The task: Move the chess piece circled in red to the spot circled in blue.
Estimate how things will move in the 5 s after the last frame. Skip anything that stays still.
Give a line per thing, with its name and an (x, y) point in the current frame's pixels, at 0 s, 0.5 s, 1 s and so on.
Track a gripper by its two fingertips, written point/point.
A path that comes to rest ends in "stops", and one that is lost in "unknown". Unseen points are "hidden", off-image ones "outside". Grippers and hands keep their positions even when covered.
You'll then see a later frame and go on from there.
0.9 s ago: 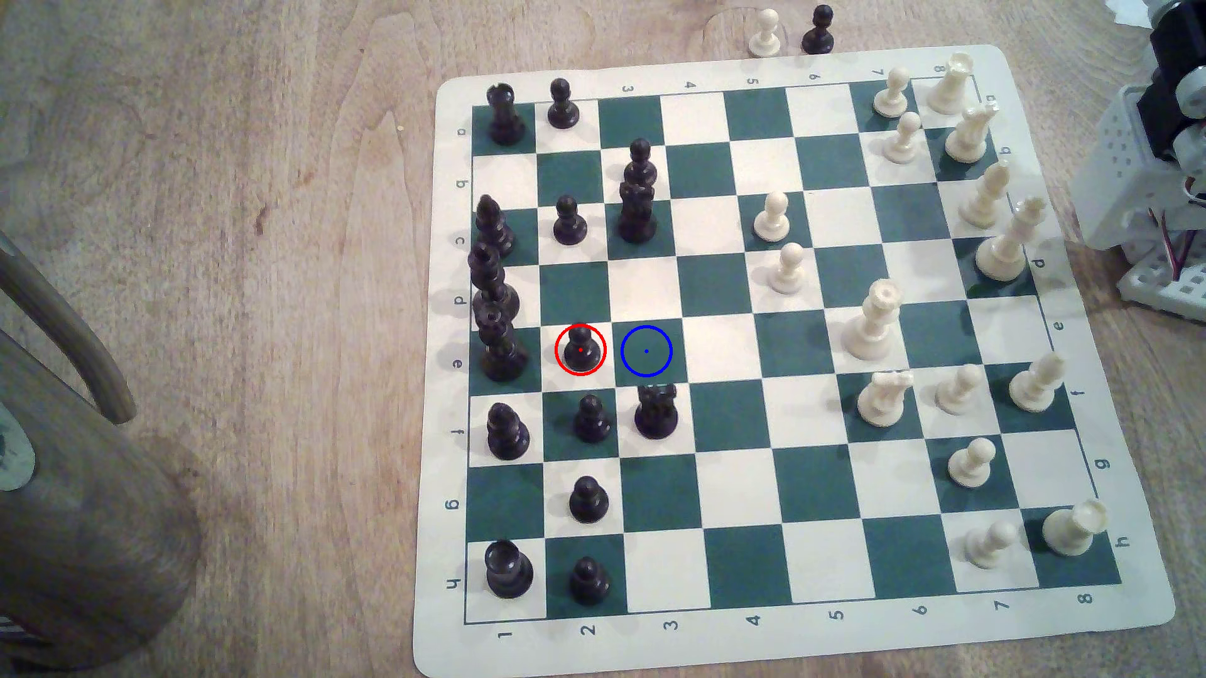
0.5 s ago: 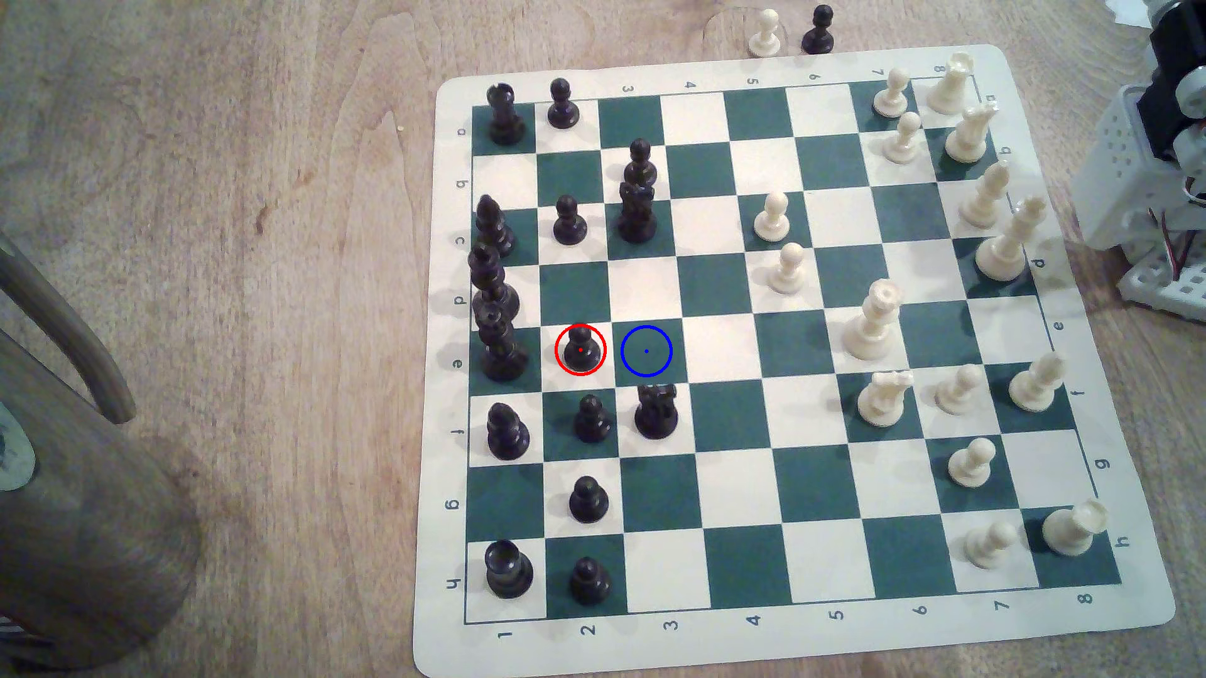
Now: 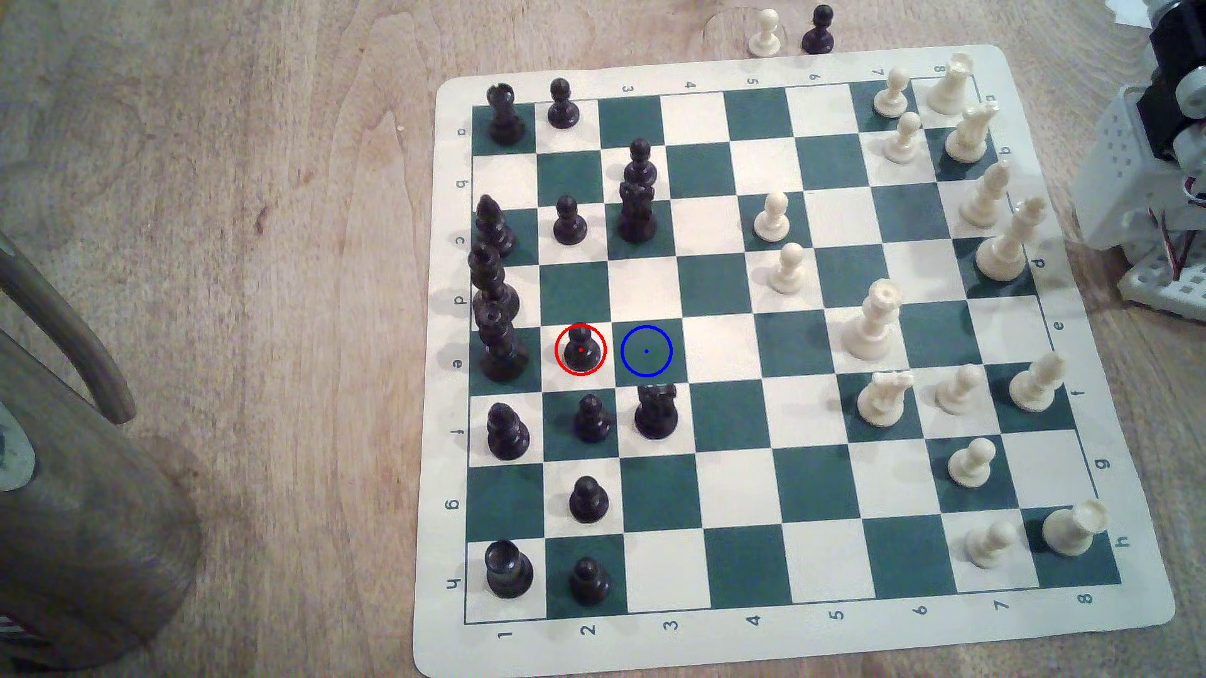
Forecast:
gripper: outside outside outside (674, 120)/(674, 121) (592, 232)/(590, 248) (573, 282)/(564, 311) (558, 291)/(547, 320) (568, 318)/(558, 348) (577, 336)/(569, 361) stops

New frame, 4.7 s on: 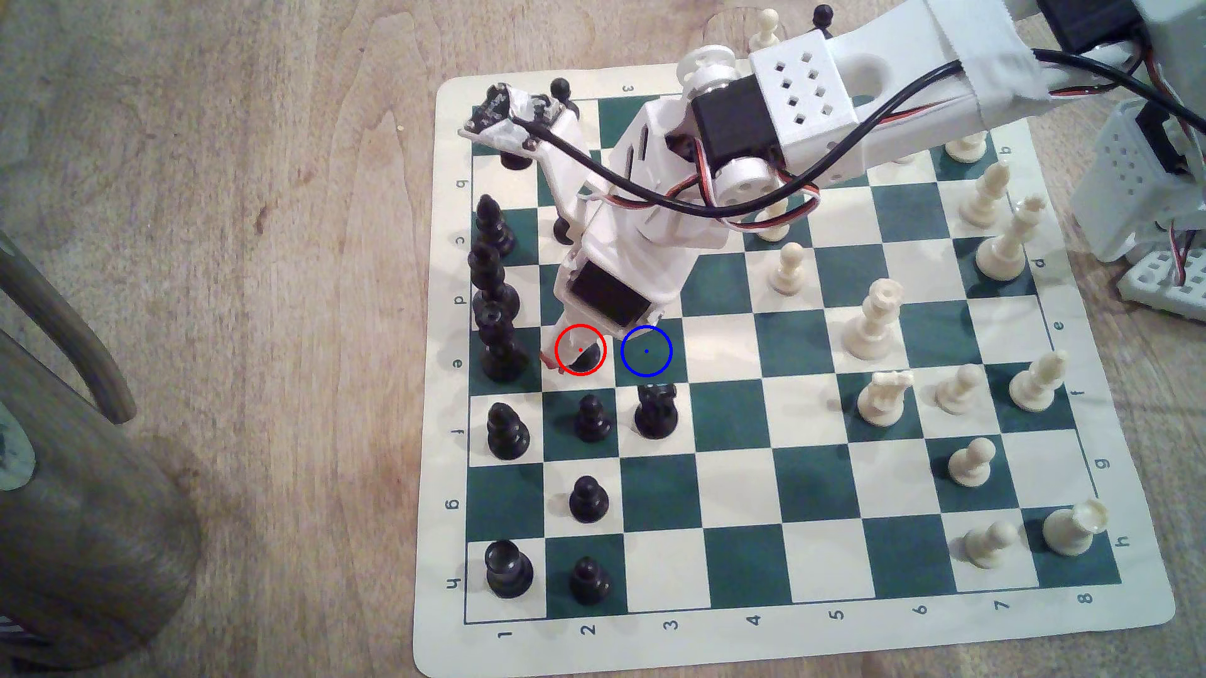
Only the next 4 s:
black pawn: (582, 347) (581, 337) (579, 328) (600, 325) (652, 333) (652, 345) stops
gripper: (562, 331)/(554, 355) (569, 337)/(562, 360) (570, 334)/(567, 342) (582, 296)/(579, 305) (636, 319)/(634, 328) (633, 338)/(632, 347) (631, 339)/(624, 370) (628, 331)/(623, 364) (676, 264)/(674, 306)

